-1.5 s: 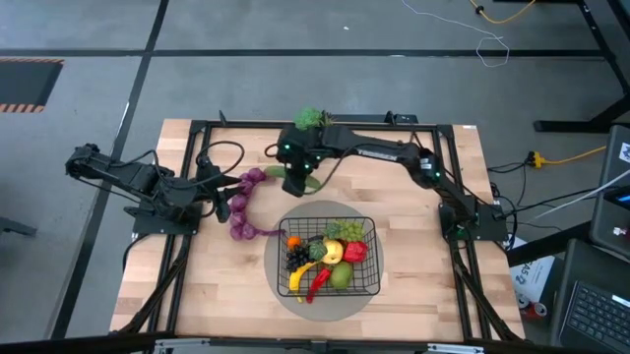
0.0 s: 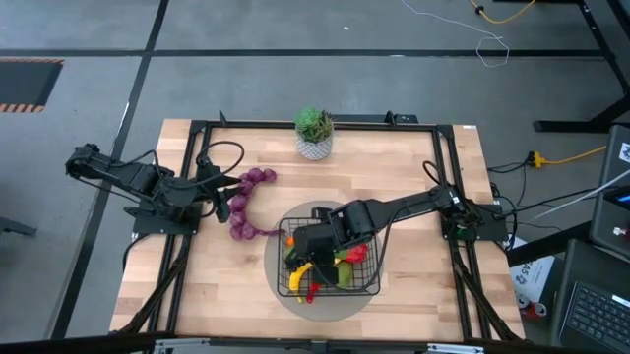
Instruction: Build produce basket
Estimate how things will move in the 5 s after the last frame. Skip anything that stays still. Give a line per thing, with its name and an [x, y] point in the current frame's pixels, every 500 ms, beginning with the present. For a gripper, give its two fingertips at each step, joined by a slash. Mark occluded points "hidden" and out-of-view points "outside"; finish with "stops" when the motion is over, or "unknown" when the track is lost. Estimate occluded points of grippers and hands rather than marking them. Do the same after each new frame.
green cucumber: [313, 258] [312, 271] [311, 284] stops
robot's left gripper: [243, 181]/[246, 187] [243, 181]/[246, 187] [243, 181]/[246, 187] [243, 181]/[246, 187] [243, 182]/[246, 188] [243, 182]/[246, 188] [244, 181]/[247, 187] [253, 200]/[255, 206] [263, 210]/[265, 217] [264, 225]/[265, 231] [257, 230]/[258, 236]
robot's right gripper: [311, 257]/[311, 248] [312, 268]/[313, 250] [324, 267]/[325, 250] [337, 234]/[334, 217] [343, 173]/[343, 156] [331, 135]/[334, 119] [340, 137]/[344, 123] [352, 144]/[356, 129] [376, 133]/[383, 118] [401, 141]/[408, 126] [397, 164]/[402, 148]

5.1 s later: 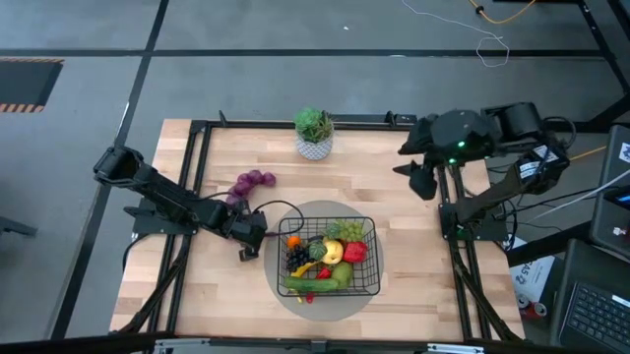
string of purple onions: [245, 206] [242, 208] [237, 208] [230, 201] [223, 193] [232, 188] [276, 192] [300, 220] [309, 244] [312, 245] [307, 252]
robot's left gripper: [256, 230]/[258, 236] [254, 236]/[254, 242] [252, 240]/[252, 247] [252, 244]/[252, 244] [252, 216]/[252, 216] [277, 188]/[277, 189] [315, 201]/[315, 202] [331, 232]/[331, 232] [336, 253]/[336, 254] [340, 250]/[340, 251] [334, 254]/[334, 254]

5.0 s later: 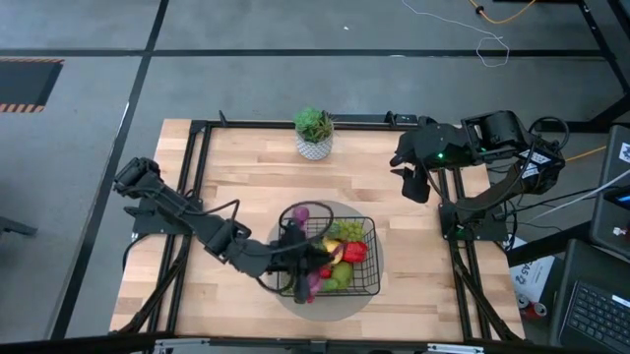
string of purple onions: [307, 252] [305, 253] [305, 253] [302, 265] [299, 286] [314, 286] [325, 286] [327, 289] stops
robot's left gripper: [334, 257]/[334, 257] [332, 236]/[332, 237] [336, 235]/[337, 239] [339, 230]/[343, 237] [340, 225]/[344, 232] [338, 240]/[341, 248] [310, 234]/[313, 242] [292, 229]/[295, 237] [281, 221]/[284, 230] stops
robot's right gripper: [392, 172]/[396, 155] [392, 173]/[396, 155] [392, 183]/[394, 166] [400, 179]/[404, 162] [409, 175]/[414, 158] [409, 175]/[414, 158] [398, 214]/[394, 195] [354, 264]/[347, 246] [331, 280]/[324, 264] [327, 287]/[320, 270] [331, 300]/[323, 282]

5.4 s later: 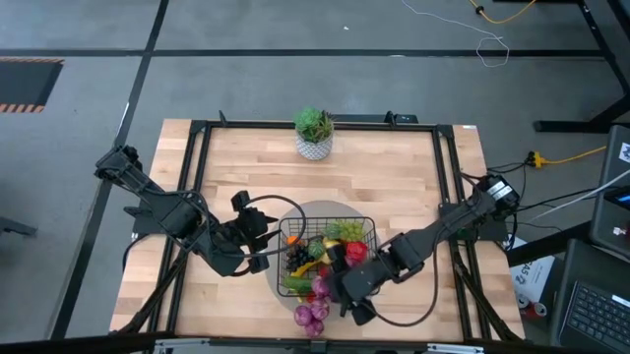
string of purple onions: [328, 291] [328, 291] [327, 291] [327, 291] [326, 291] [325, 290] [324, 274] [324, 259] stops
robot's right gripper: [330, 299]/[323, 282] [331, 310]/[324, 293] [328, 314]/[323, 302] [323, 311]/[318, 299] [323, 309]/[321, 305] [322, 307]/[322, 306] [320, 268]/[320, 268] [319, 244]/[319, 244] [319, 249]/[319, 249] [318, 250]/[318, 249] [318, 255]/[318, 244]

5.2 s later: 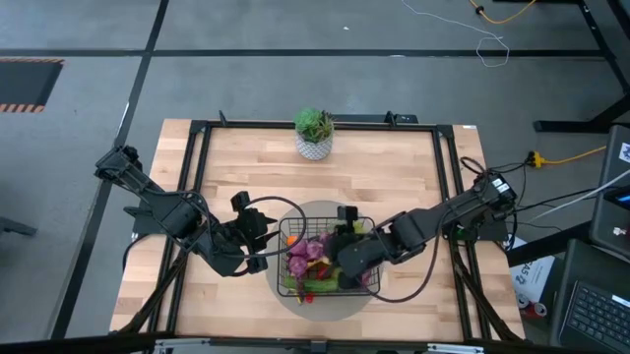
robot's left gripper: [279, 222]/[281, 231] [278, 221]/[281, 231] [272, 219]/[274, 228] [272, 223]/[273, 232] [282, 237]/[282, 246] [280, 227]/[277, 236] [255, 215]/[250, 223] [229, 195]/[225, 203] [241, 206]/[237, 214] [244, 213]/[241, 220] [247, 216]/[244, 223]
robot's right gripper: [324, 251]/[324, 240] [336, 258]/[335, 247] [378, 233]/[376, 220] [415, 215]/[411, 204] [425, 218]/[420, 209] [420, 219]/[416, 209] [416, 216]/[413, 207] stops

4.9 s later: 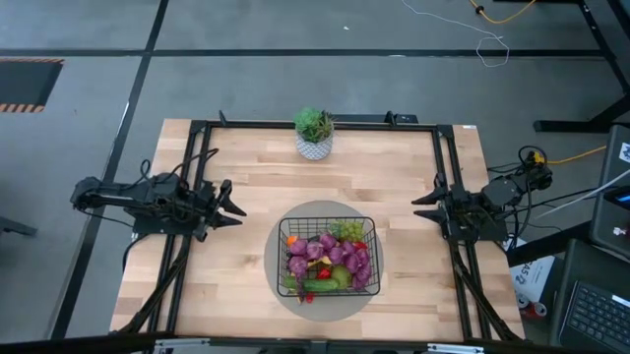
robot's right gripper: [413, 213]/[412, 204] [413, 213]/[412, 204] [412, 214]/[411, 204] [407, 227]/[405, 217] [404, 225]/[402, 215] [398, 219]/[396, 210] stops

